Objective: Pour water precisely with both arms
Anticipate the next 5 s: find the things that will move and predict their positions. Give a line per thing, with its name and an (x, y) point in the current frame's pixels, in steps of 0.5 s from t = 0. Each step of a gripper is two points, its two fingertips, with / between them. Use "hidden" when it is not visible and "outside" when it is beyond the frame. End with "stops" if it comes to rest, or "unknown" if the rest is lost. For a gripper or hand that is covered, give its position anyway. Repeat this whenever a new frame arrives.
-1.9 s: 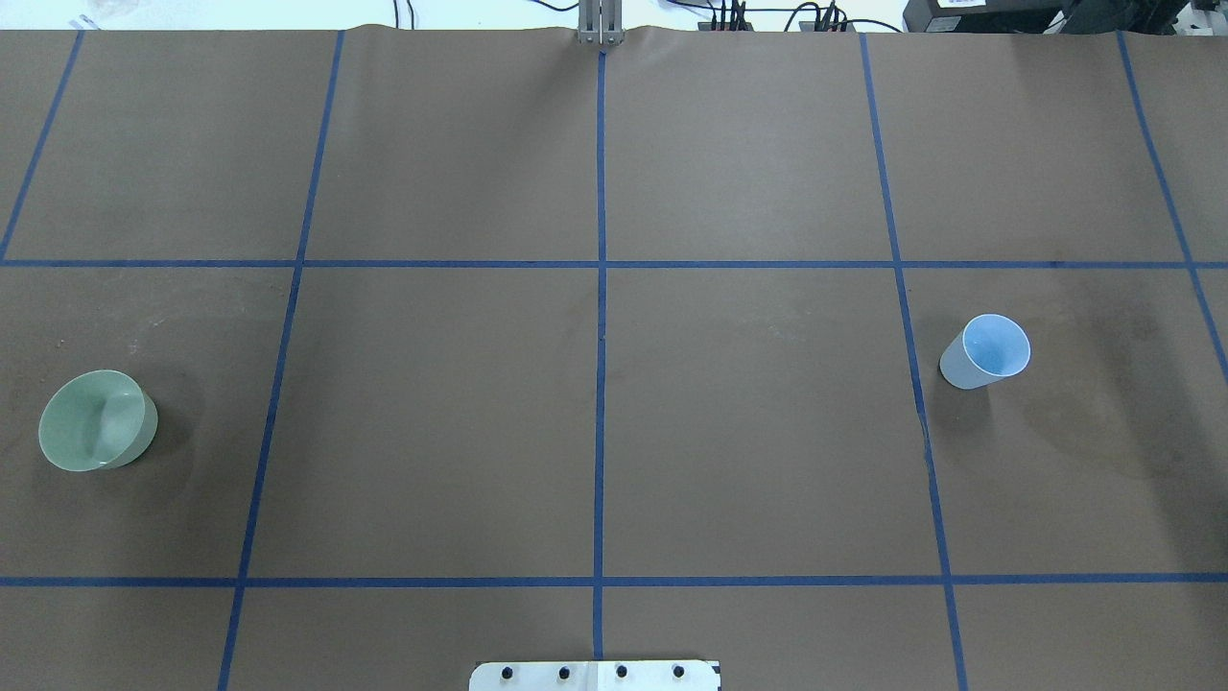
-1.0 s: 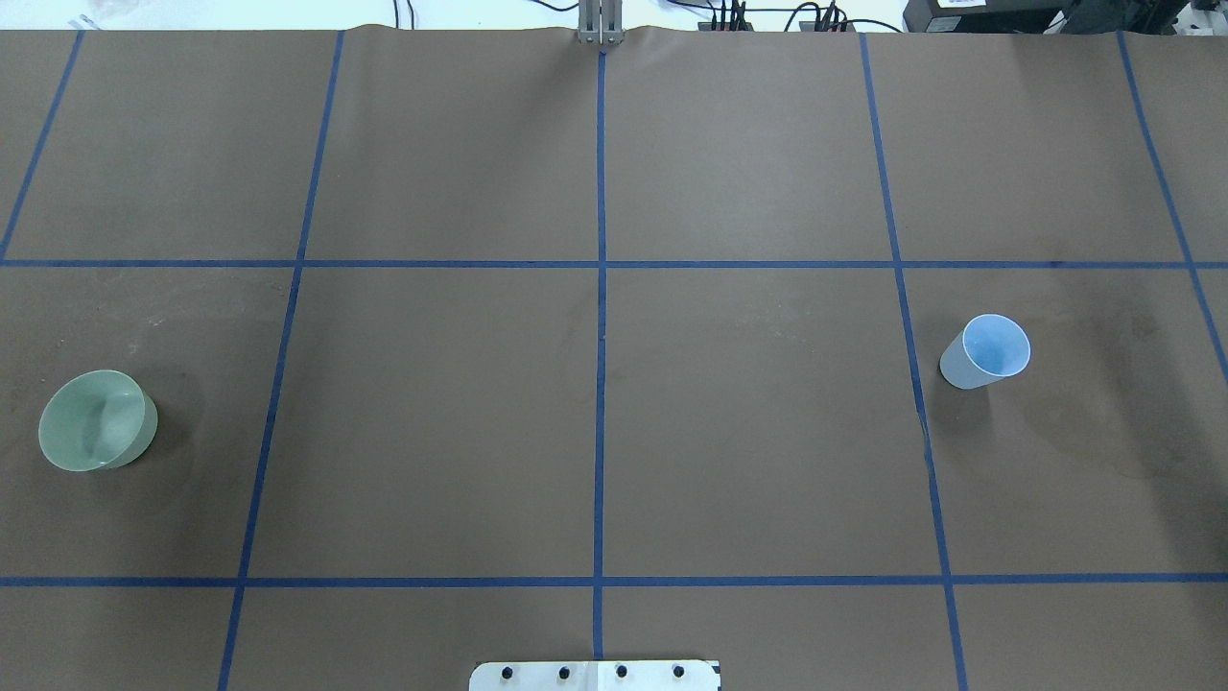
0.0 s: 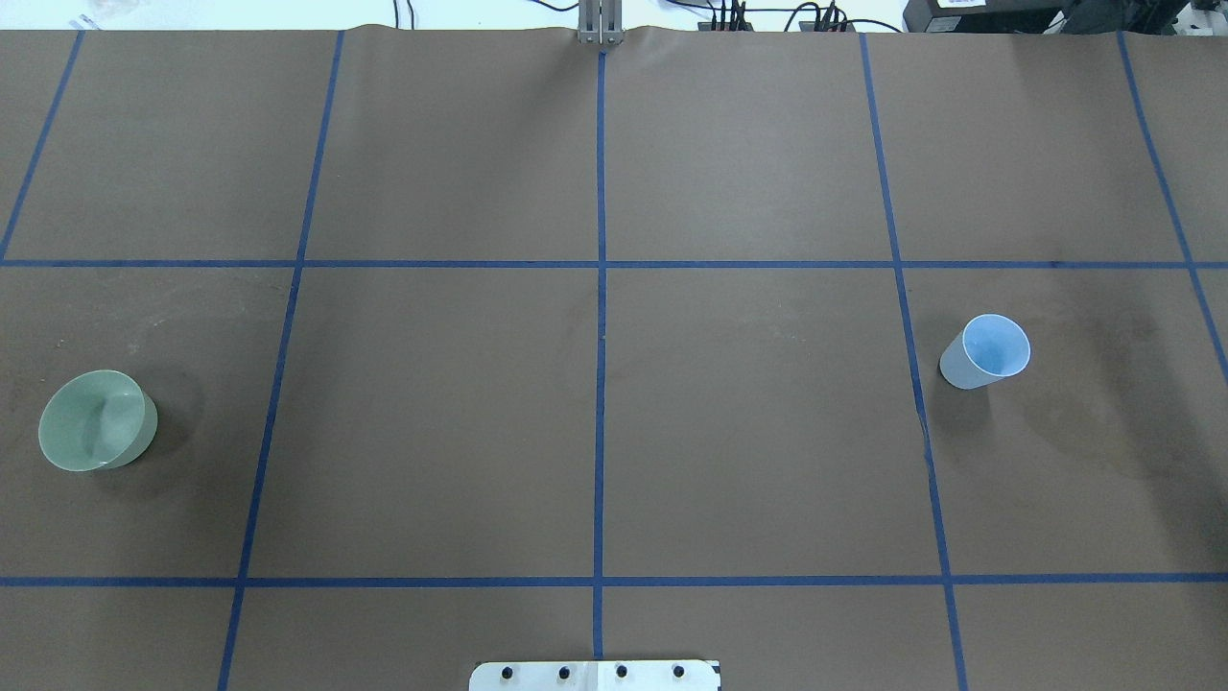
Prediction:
pale green bowl: (98, 420) (98, 420) (98, 420) (98, 420) (100, 422) (114, 421) (199, 355) (407, 311) (539, 310) (600, 319) (602, 321)
robot's left gripper: outside outside/(13, 316) outside/(69, 381) (17, 417)/(83, 411) (45, 430)/(65, 428) (67, 430)/(68, 430) (134, 374)/(135, 373) (351, 310)/(352, 310) (515, 335)/(516, 335) (560, 340)/(561, 340) (560, 340)/(565, 338)

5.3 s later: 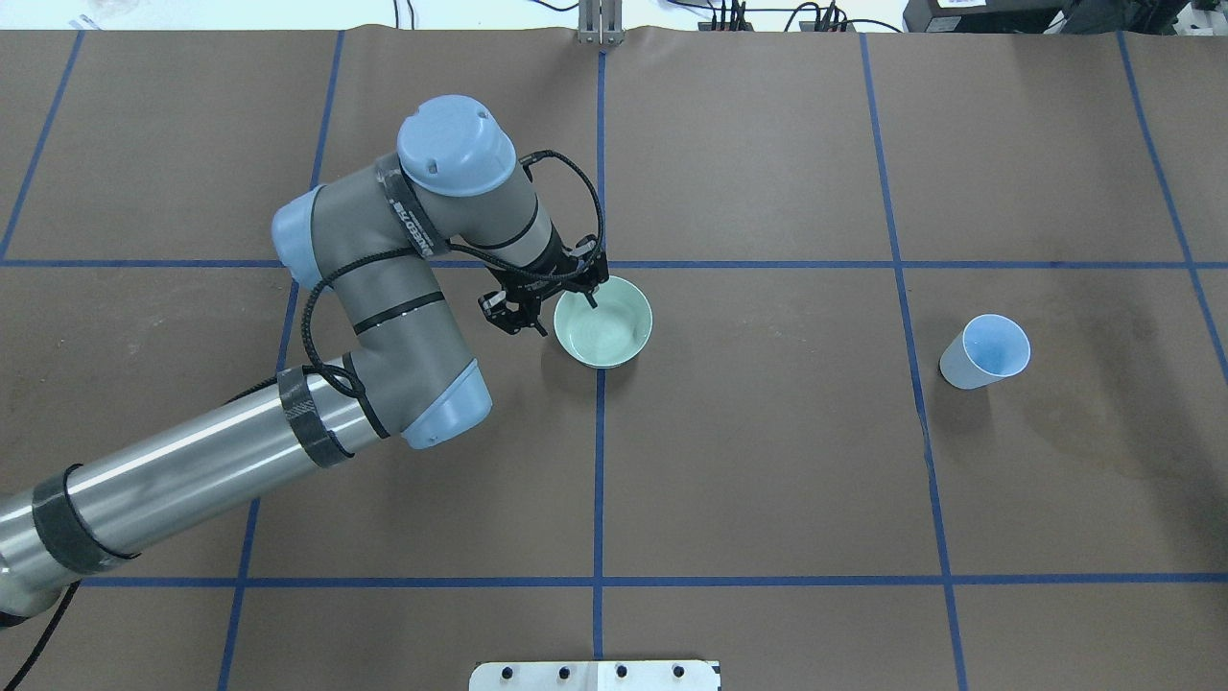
robot's left gripper: (546, 328)/(585, 306) (484, 265)/(553, 220) (418, 265)/(488, 219) (402, 273)/(472, 227) (385, 284)/(455, 239) (377, 293)/(446, 249) stops
robot's right gripper: outside outside outside (1105, 357)/(1198, 369) (1000, 412)/(1088, 425) (976, 416)/(1061, 424) (963, 404)/(1045, 409) (952, 395)/(1031, 401) (937, 395)/(1015, 401) (950, 382)/(1028, 389) (961, 370)/(1040, 378)

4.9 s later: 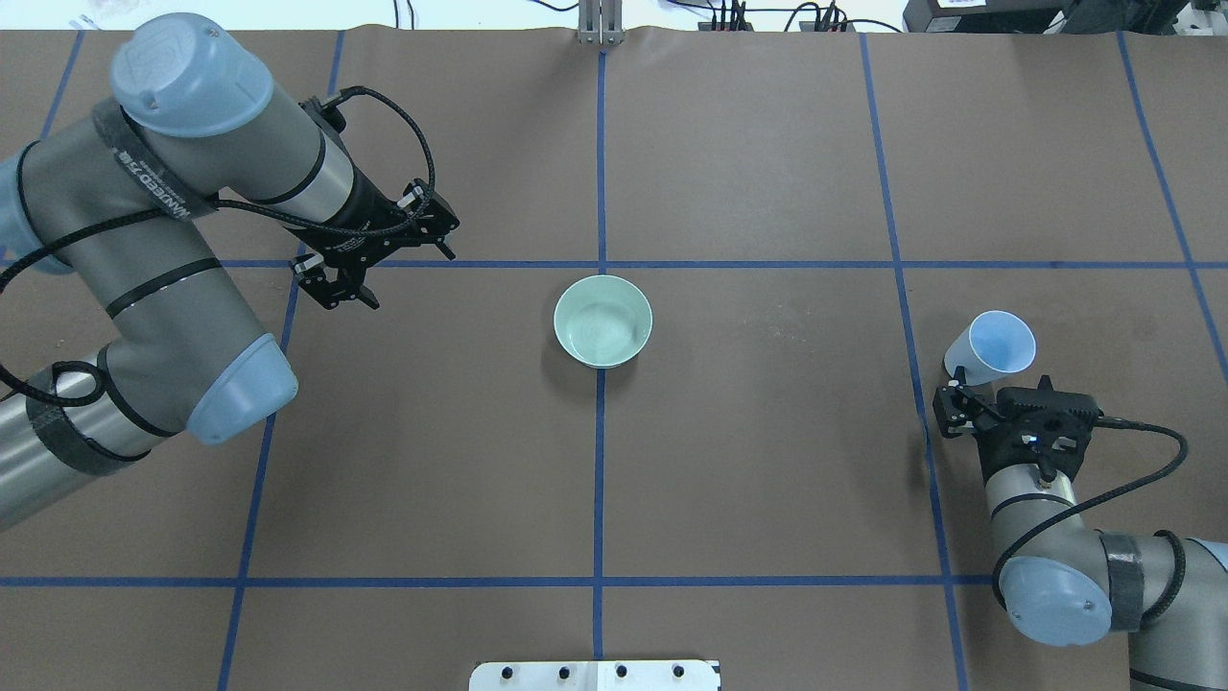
light blue cup: (990, 349) (993, 347) (996, 345) (999, 343) (1001, 340) (999, 332) (985, 295) (955, 223) (847, 204) (734, 237) (702, 270)
robot's left gripper: (378, 298)/(446, 254) (377, 299)/(446, 255) (377, 299)/(446, 255) (377, 299)/(446, 255) (378, 300)/(447, 256) (379, 300)/(448, 256) (380, 301)/(449, 257) (348, 281)/(423, 248) (254, 238)/(333, 222) (167, 218)/(247, 217) (91, 203)/(172, 210)
robot's right gripper: (960, 372)/(1038, 381) (963, 364)/(1041, 373) (953, 357)/(1031, 366) (962, 349)/(1039, 358) (952, 338)/(1027, 345) (953, 320)/(1009, 324) (960, 289)/(1015, 291) (917, 241)/(974, 233) (796, 229)/(847, 203) (698, 273)/(739, 237) (646, 302)/(686, 265)

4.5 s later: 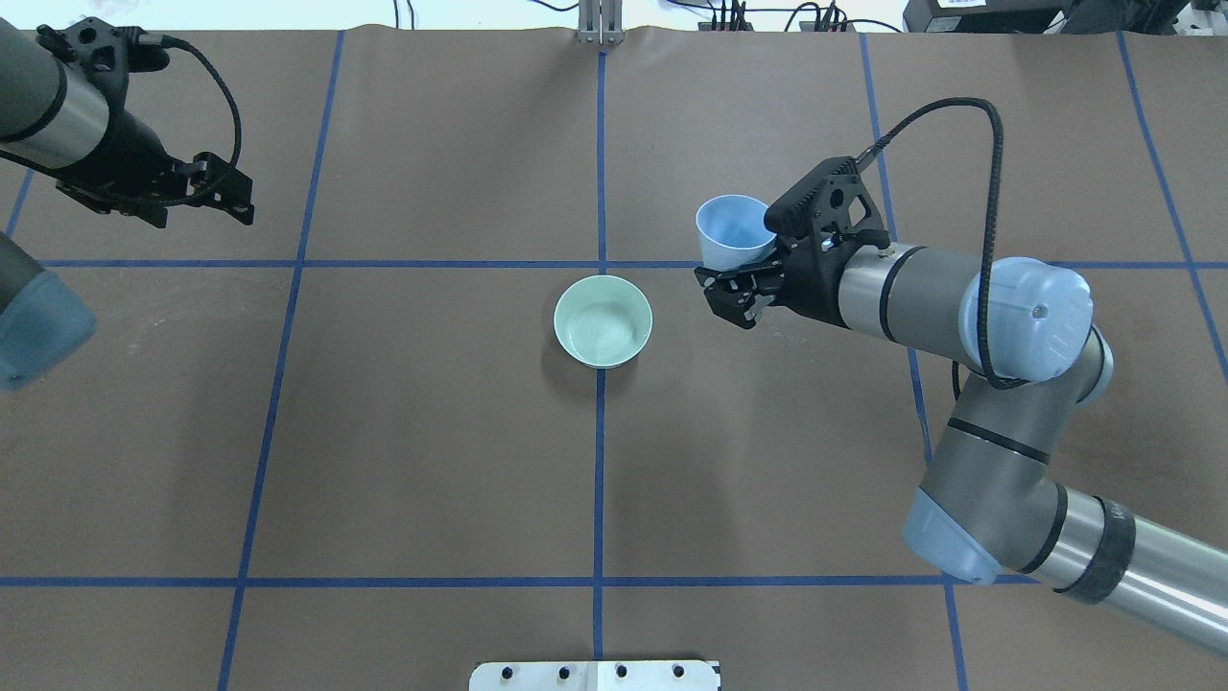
light blue cup: (735, 236) (703, 269) (672, 302) (656, 332) (650, 344) (638, 356) (632, 361) (627, 361) hidden hidden hidden
robot's left gripper: (170, 219)/(250, 217) (93, 204)/(174, 211) (70, 201)/(151, 209) (54, 198)/(135, 207) (46, 202)/(127, 211) (40, 208)/(121, 217) stops
robot's right gripper: (701, 272)/(743, 237) (646, 300)/(686, 264) (644, 335)/(680, 297) (642, 363)/(677, 324) (635, 373)/(671, 334) (625, 383)/(663, 346) (623, 389)/(662, 353) (627, 394)/(667, 357) (626, 392)/(666, 355) (619, 388)/(660, 351) (618, 377)/(660, 342)

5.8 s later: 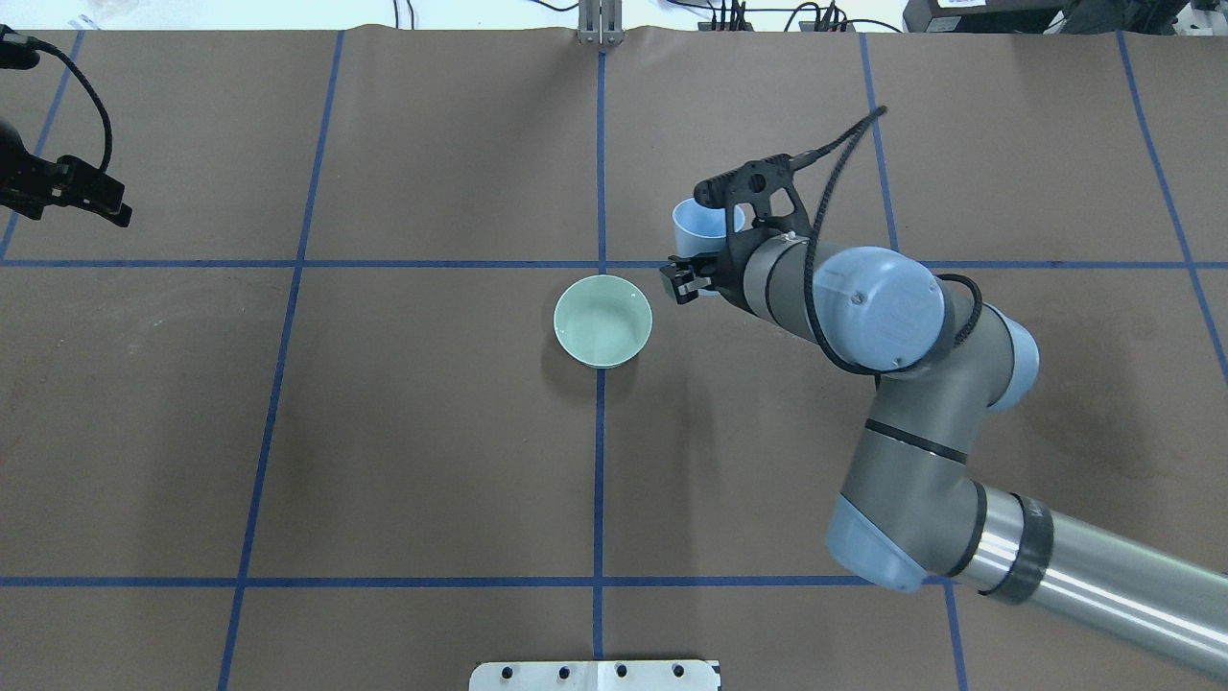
light blue cup: (706, 238) (867, 266) (1027, 293) (1125, 336) (1097, 389) (1086, 408) (1084, 415) (1084, 421) stops
robot's right gripper: (679, 265)/(731, 245) (855, 271)/(912, 262) (1057, 297)/(1119, 293) (1071, 339)/(1130, 335) (1048, 382)/(1106, 374) (1037, 402)/(1094, 393) (1040, 413)/(1095, 403) (1042, 417)/(1102, 406) (1035, 422)/(1108, 409) (1053, 428)/(1125, 413) (1058, 433)/(1129, 417)

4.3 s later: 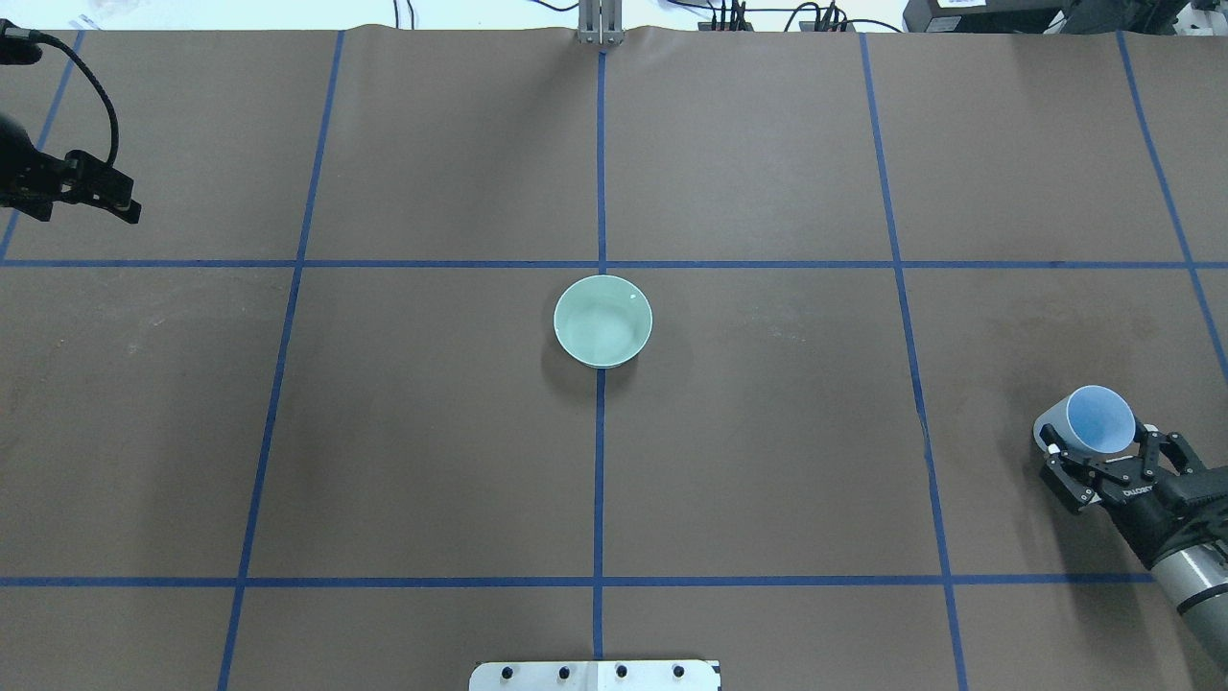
robot's left gripper: (51, 212)/(133, 215) (51, 212)/(133, 215) (50, 213)/(132, 216) (50, 212)/(132, 216) (53, 210)/(135, 213) (156, 216)/(236, 208) (263, 255)/(340, 239) (282, 261)/(359, 245) (354, 260)/(431, 240) (489, 285)/(563, 265) (528, 305)/(596, 288)
robot's right gripper: (1045, 426)/(1118, 412) (1059, 431)/(1131, 416) (1057, 435)/(1127, 420) (1074, 434)/(1145, 417) (1088, 429)/(1160, 408) (1087, 417)/(1160, 394) (1129, 364)/(1209, 347) (1214, 285)/outside outside outside outside

